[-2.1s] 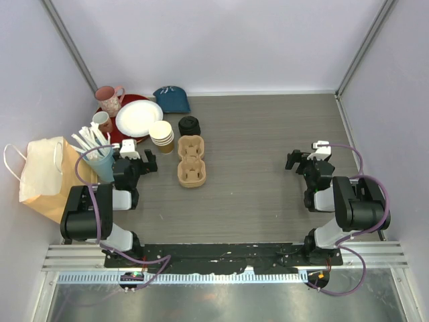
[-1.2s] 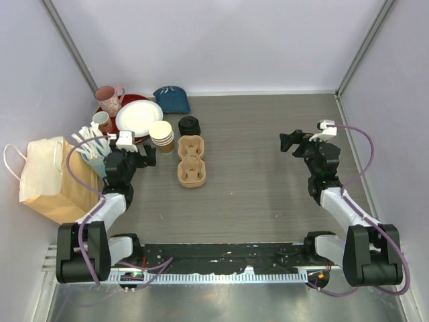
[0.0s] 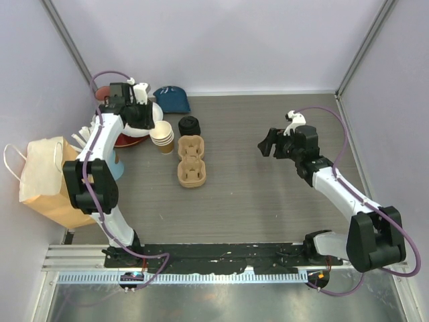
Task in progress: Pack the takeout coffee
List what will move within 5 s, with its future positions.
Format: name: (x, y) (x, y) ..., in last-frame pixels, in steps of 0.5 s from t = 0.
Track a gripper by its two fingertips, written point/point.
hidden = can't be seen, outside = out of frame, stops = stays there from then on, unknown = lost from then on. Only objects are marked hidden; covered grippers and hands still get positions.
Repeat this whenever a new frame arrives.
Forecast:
brown paper cup: (162, 134) (162, 134) (162, 134) (162, 133) (162, 132) (160, 131) (159, 121) (175, 108) (208, 133) (218, 135) (252, 132)
robot's left gripper: (147, 125)/(154, 126) (154, 127)/(157, 128) (149, 120)/(155, 122) (150, 123)/(155, 125) (153, 125)/(153, 125) (152, 123)/(152, 123) (144, 116)/(144, 116) (177, 102)/(177, 102) (201, 122)/(202, 122) (204, 123)/(206, 125) (184, 122)/(204, 133)
robot's right gripper: (259, 146)/(275, 145) (257, 145)/(273, 145) (255, 147)/(271, 145) (256, 148)/(271, 147) (256, 148)/(272, 147) (252, 150)/(267, 148) (239, 142)/(254, 139) (234, 124)/(252, 121) (221, 124)/(237, 120) (225, 132)/(225, 132) (262, 133)/(262, 133)

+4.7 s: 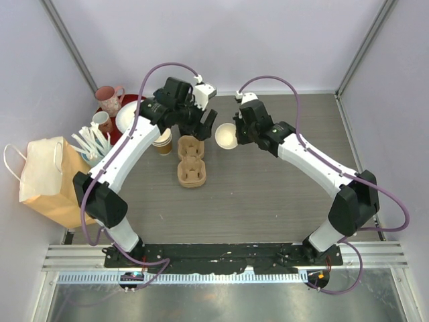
brown paper cup: (227, 136) (261, 133) (263, 143) stops
robot's left gripper: (195, 123)/(211, 135) (160, 120)/(181, 128) (141, 118)/(163, 123) (144, 120)/(164, 126) (147, 123)/(161, 128) (150, 127)/(157, 130) (154, 128)/(154, 128) (149, 124)/(149, 124) (151, 130)/(152, 130) stops
robot's right gripper: (239, 135)/(239, 135) (276, 134)/(276, 134) (273, 144)/(273, 144) (274, 141)/(274, 141) (268, 144)/(280, 145) (270, 137)/(283, 138) (271, 135)/(284, 136) (270, 135)/(283, 135) (202, 126)/(214, 123) (181, 134)/(186, 135) (171, 134)/(177, 136)

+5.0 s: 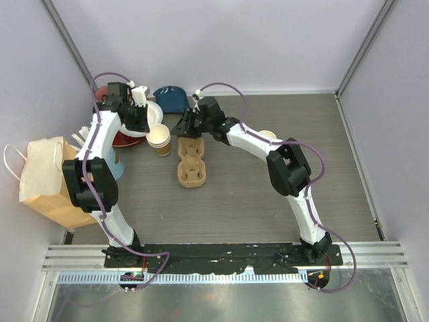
brown paper cup: (159, 137) (158, 137) (154, 123) (158, 110) (182, 123) (210, 121) (238, 118) (236, 137) (235, 142) stops
robot's left gripper: (149, 131)/(149, 131) (149, 131)/(149, 131) (146, 125)/(147, 125) (146, 103)/(147, 103) (169, 116)/(169, 116) (172, 116)/(177, 119) (166, 107)/(185, 117) (169, 112)/(187, 121) (175, 115)/(190, 121) (190, 112)/(199, 117) (191, 121)/(197, 124)
robot's right gripper: (171, 134)/(177, 136) (170, 139)/(175, 140) (170, 140)/(175, 141) (183, 115)/(198, 114) (185, 115)/(200, 111) (193, 125)/(194, 124) (246, 119)/(246, 119) (243, 138)/(243, 138) (239, 140)/(246, 138) (236, 131)/(248, 128) (239, 131)/(250, 129)

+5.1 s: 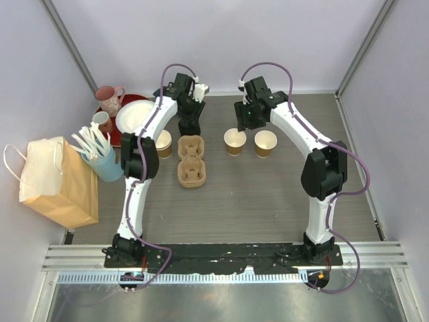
black plastic lid: (189, 123) (188, 123) (188, 119) (195, 113) (210, 122) (225, 131) (234, 137) stops
robot's left gripper: (191, 122)/(197, 125) (193, 123)/(194, 123) (194, 120)/(194, 120) (202, 114)/(202, 115) (239, 135)/(240, 136) (239, 139)/(240, 140) (239, 139)/(240, 139) (240, 141)/(241, 141) (239, 140)/(242, 144) (237, 129)/(244, 138) (219, 119)/(225, 122)
robot's right gripper: (239, 131)/(250, 129) (241, 134)/(252, 131) (241, 134)/(252, 131) (247, 131)/(259, 129) (266, 124)/(278, 124) (273, 127)/(285, 128) (273, 128)/(284, 130) (272, 129)/(284, 130) (272, 130)/(284, 131) (268, 125)/(279, 127) (239, 123)/(247, 123)

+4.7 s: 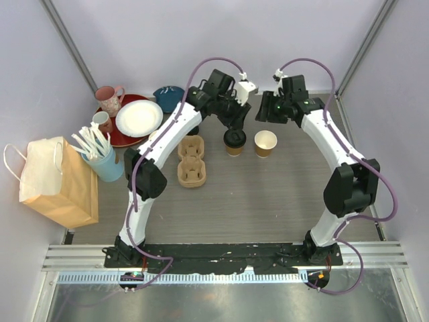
robot's left gripper: (236, 122)/(242, 128) (221, 124)/(227, 126) (226, 130)/(232, 131) (226, 135)/(230, 136) (227, 136)/(230, 137) (227, 136)/(230, 137) (223, 145)/(230, 147) (221, 139)/(228, 141) (233, 127)/(238, 130) (234, 130)/(239, 132) (229, 135)/(235, 137)
robot's right gripper: (256, 119)/(267, 120) (238, 127)/(246, 127) (236, 132)/(244, 132) (236, 134)/(244, 134) (237, 136)/(244, 136) (237, 136)/(244, 136) (234, 136)/(241, 134) (233, 126)/(243, 123) (239, 135)/(248, 136) (238, 137)/(245, 140) (236, 137)/(244, 140)

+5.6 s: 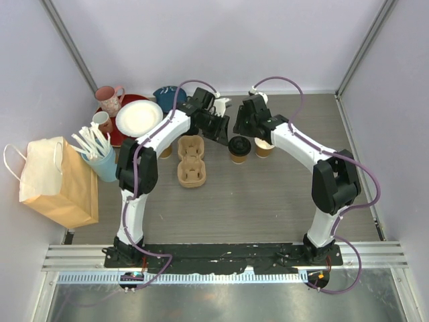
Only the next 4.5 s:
robot's left gripper: (223, 142)/(228, 144) (227, 133)/(232, 135) (232, 137)/(238, 139) (232, 139)/(237, 140) (229, 140)/(233, 141) (229, 141)/(233, 143) (229, 141)/(233, 142) (226, 140)/(232, 142) (227, 127)/(234, 129) (208, 120)/(218, 123)
robot's right gripper: (235, 130)/(243, 131) (246, 135)/(255, 137) (243, 143)/(250, 145) (243, 144)/(249, 145) (241, 141)/(247, 142) (242, 142)/(247, 143) (242, 141)/(246, 142) (240, 140)/(244, 140) stops

